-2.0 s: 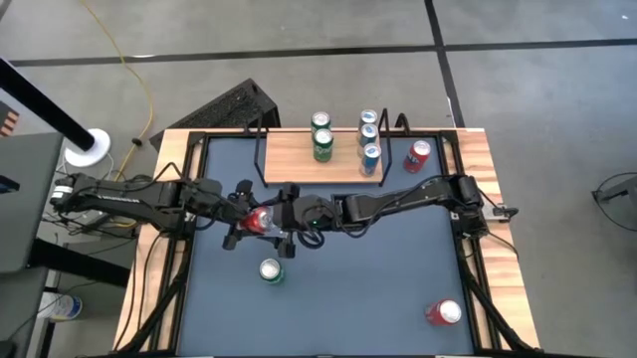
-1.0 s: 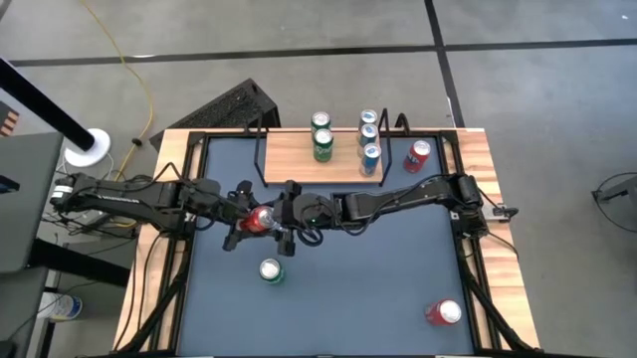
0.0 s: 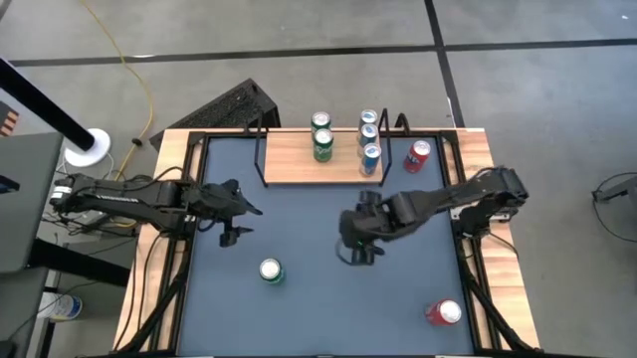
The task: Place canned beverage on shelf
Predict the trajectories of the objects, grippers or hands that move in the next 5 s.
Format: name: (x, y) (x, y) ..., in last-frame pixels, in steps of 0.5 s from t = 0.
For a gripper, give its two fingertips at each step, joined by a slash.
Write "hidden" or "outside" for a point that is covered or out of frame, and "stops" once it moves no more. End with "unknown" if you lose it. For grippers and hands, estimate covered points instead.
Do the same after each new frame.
red soda can: hidden (385, 230) (391, 232) (398, 234) stops
green soda can: (272, 271) (272, 271) (272, 271) (272, 271) (272, 271) (272, 271) (272, 271) (272, 271) (272, 271) (273, 269) (280, 257)
robot's left gripper: (254, 207)/(254, 229) (257, 207)/(257, 228) (257, 206)/(257, 228) (257, 209)/(257, 230) (256, 216)/(254, 237) (251, 240)/(247, 263) (247, 234)/(249, 255) stops
robot's right gripper: (350, 236)/(353, 218) (382, 235)/(390, 220) (395, 236)/(404, 223) (392, 238)/(408, 220) (382, 222)/(395, 201) (332, 257)/(333, 228) (276, 286)/(277, 256) (263, 285)/(266, 256) (264, 282)/(267, 255) (263, 282)/(267, 258) (271, 269)/(273, 249)

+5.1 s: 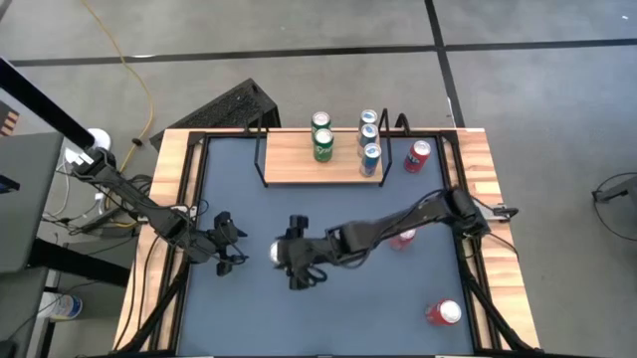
green soda can: (282, 255) (312, 195) (320, 172) (322, 167) stops
robot's right gripper: (275, 260)/(276, 240) (305, 200)/(309, 183) (312, 173)/(318, 159) (314, 168)/(320, 154) (316, 164)/(322, 150) (317, 167)/(323, 153) (315, 165)/(323, 148) (314, 166)/(324, 146) (307, 162)/(316, 141) (314, 188)/(316, 177) (327, 180)/(327, 180)

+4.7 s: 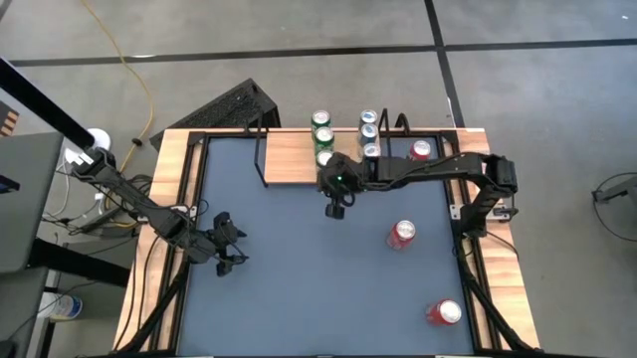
red soda can: (401, 235) (401, 235) (401, 235) (401, 235) (401, 235) (401, 235) (401, 235) (401, 235) (398, 235) (380, 238) (366, 240)
robot's right gripper: (319, 189)/(319, 188) (326, 176)/(326, 176) (327, 171)/(327, 171) (338, 198)/(338, 198) (392, 224)/(392, 223) (399, 230)/(409, 216) (400, 240)/(411, 215) (403, 243)/(413, 220) (403, 246)/(414, 224) (402, 243)/(409, 228) (369, 246)/(371, 229)

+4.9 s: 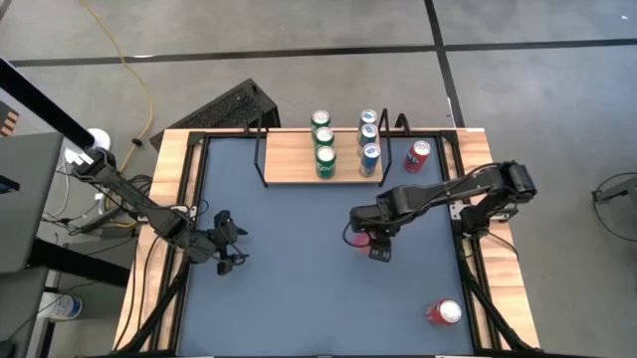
red soda can: (366, 240) hidden hidden hidden hidden hidden hidden hidden hidden (315, 241) (315, 241)
robot's left gripper: (249, 235)/(250, 255) (249, 235)/(250, 255) (248, 236)/(250, 256) (249, 235)/(250, 255) (249, 235)/(251, 256) (251, 235)/(253, 255) (252, 234)/(253, 255) (252, 234)/(253, 255) (253, 235)/(254, 256) (262, 234)/(263, 254) (280, 230)/(280, 230)
robot's right gripper: (376, 246)/(379, 229) (345, 239)/(343, 221) (329, 241)/(321, 226) (326, 244)/(319, 228) (326, 242)/(319, 226) (322, 241)/(315, 224) (327, 245)/(321, 227) (331, 250)/(324, 226) (331, 244)/(328, 219) (362, 248)/(364, 233) (327, 269)/(327, 269)

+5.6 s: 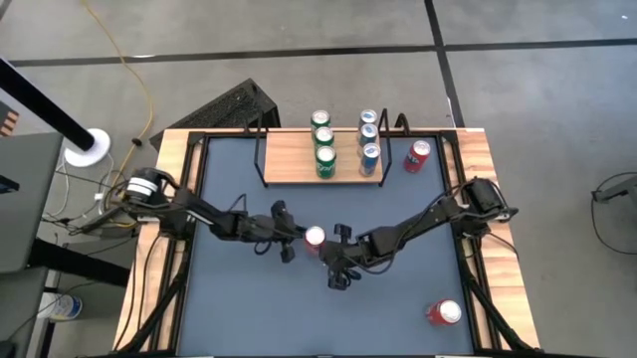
robot's left gripper: (308, 230)/(308, 230) (310, 240)/(310, 240) (303, 261)/(303, 261) (310, 232)/(310, 232) (312, 240)/(312, 240) (301, 251)/(301, 251) (295, 239)/(295, 239) (304, 231)/(304, 231) (299, 238)/(299, 238) (290, 237)/(290, 237) (290, 238)/(290, 238)
robot's right gripper: (322, 258)/(322, 258) (327, 246)/(327, 246) (340, 232)/(340, 232) (323, 259)/(323, 259) (324, 249)/(324, 249) (327, 234)/(327, 234) (331, 245)/(331, 245) (321, 245)/(321, 245) (320, 235)/(320, 235) (332, 241)/(332, 241) (341, 234)/(341, 234)

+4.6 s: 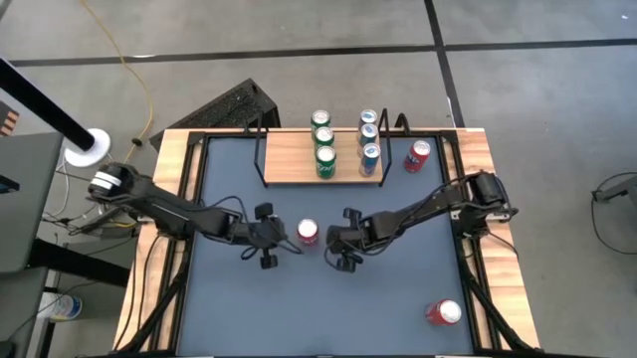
red soda can: (308, 233) (308, 233) (308, 233) (308, 233) (308, 233) (308, 233) (308, 233) (308, 233) (309, 234) (308, 228) (306, 211)
robot's left gripper: (288, 237)/(288, 237) (291, 236)/(291, 236) (309, 219)/(309, 223) (323, 214)/(326, 236) (319, 212)/(326, 237) (310, 208)/(319, 231) (307, 212)/(317, 235) (308, 220)/(318, 242) (308, 223)/(317, 243) (305, 226)/(311, 242) (302, 191)/(309, 209)
robot's right gripper: (336, 241)/(336, 241) (340, 232)/(340, 232) (349, 240)/(349, 240) stops

